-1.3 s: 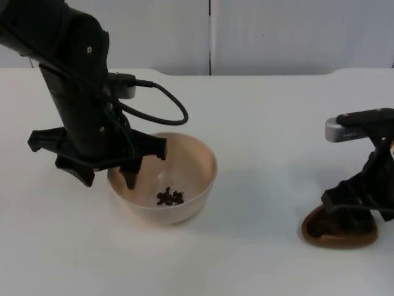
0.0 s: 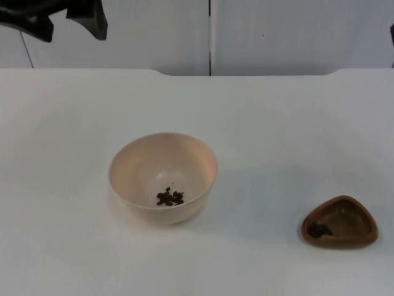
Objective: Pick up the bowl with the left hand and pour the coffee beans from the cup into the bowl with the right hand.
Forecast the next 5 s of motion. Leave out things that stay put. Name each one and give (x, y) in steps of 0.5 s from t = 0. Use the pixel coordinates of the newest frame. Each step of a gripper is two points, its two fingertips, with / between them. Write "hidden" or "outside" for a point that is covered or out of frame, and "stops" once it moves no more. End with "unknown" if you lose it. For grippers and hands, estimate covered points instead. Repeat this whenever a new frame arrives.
robot's left gripper: (59, 41)/(103, 39) outside outside outside outside outside outside outside outside outside outside

